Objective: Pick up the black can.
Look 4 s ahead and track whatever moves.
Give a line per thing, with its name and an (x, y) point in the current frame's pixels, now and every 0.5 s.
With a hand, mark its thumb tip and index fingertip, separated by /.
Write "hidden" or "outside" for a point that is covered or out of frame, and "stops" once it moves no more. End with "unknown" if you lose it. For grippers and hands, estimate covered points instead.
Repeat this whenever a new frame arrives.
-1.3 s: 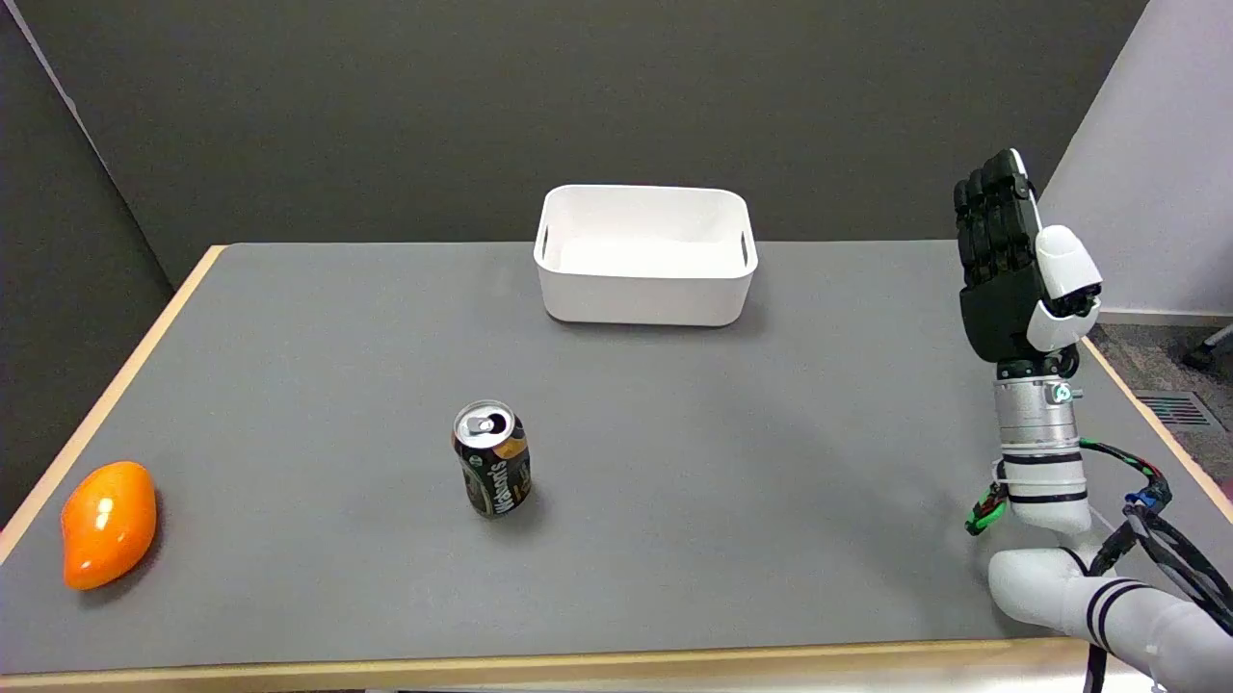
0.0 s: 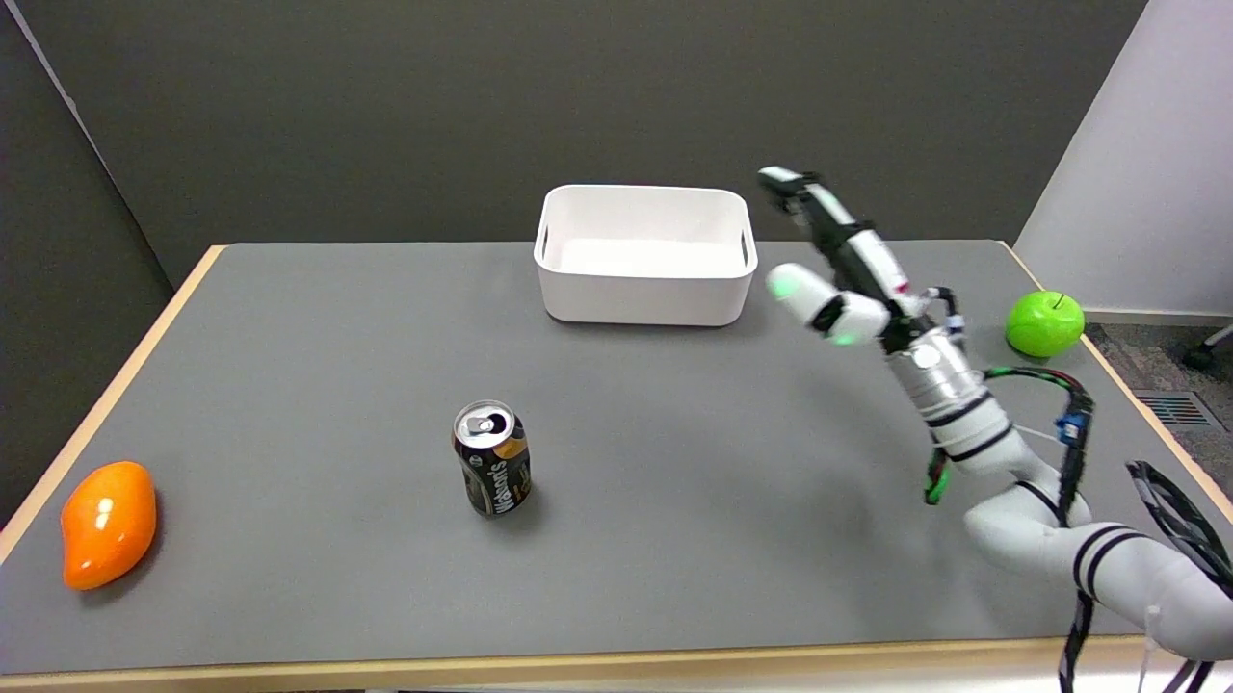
five-fingered robot hand: (774, 279)/(763, 175) (639, 352)/(612, 239) (515, 415)/(476, 298) (442, 441)/(402, 332) (438, 465)/(403, 362) (455, 471)/(422, 371) (474, 472)/(430, 382) (474, 493)/(453, 420) (482, 489)/(474, 429)

